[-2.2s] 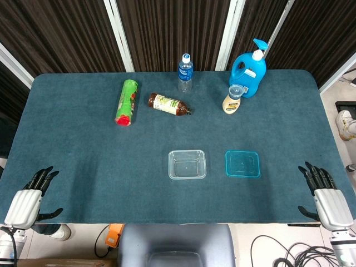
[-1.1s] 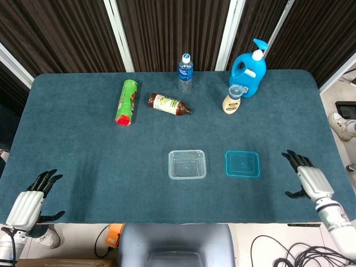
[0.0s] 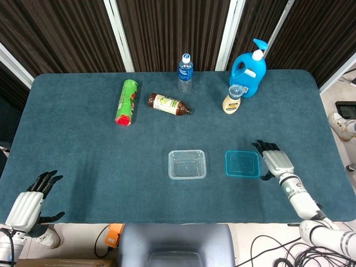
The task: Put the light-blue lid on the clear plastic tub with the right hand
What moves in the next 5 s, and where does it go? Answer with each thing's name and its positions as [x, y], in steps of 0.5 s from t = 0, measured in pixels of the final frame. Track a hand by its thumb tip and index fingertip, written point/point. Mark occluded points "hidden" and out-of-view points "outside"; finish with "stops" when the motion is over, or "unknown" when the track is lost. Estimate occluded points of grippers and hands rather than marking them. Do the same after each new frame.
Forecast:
light-blue lid: [243, 164] [243, 164] [242, 164] [241, 162] [242, 158] [218, 162] [199, 162] [190, 162] [186, 162] stops
right robot hand: [261, 177]/[252, 144] [253, 178]/[244, 145] [250, 179]/[240, 146] [249, 178]/[241, 147] [248, 175]/[242, 143] [225, 179]/[216, 146] [207, 178]/[197, 146] [199, 178]/[189, 147] [196, 178]/[186, 148] [194, 179]/[184, 150] [196, 178]/[185, 145]

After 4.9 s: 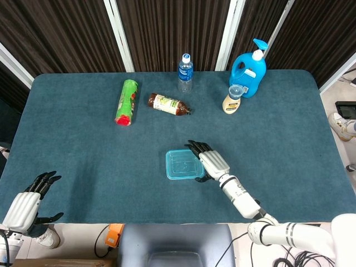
right robot hand: [195, 179]/[185, 145] [199, 176]/[186, 149] [194, 171]/[179, 157] [191, 174]/[175, 161] [191, 174]/[176, 161] [188, 172]/[172, 158] [182, 176]/[165, 163] [181, 177]/[165, 165] [183, 177]/[167, 164] [185, 176]/[169, 163] [189, 182]/[172, 169]

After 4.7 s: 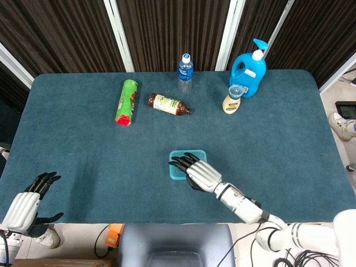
right robot hand: [186, 176]/[169, 163] [191, 186]/[174, 173] [190, 189]/[172, 177] [189, 189]/[171, 178] [189, 190]/[172, 178] [193, 187]/[175, 175] [200, 185]/[182, 173] [202, 186]/[185, 173] stops

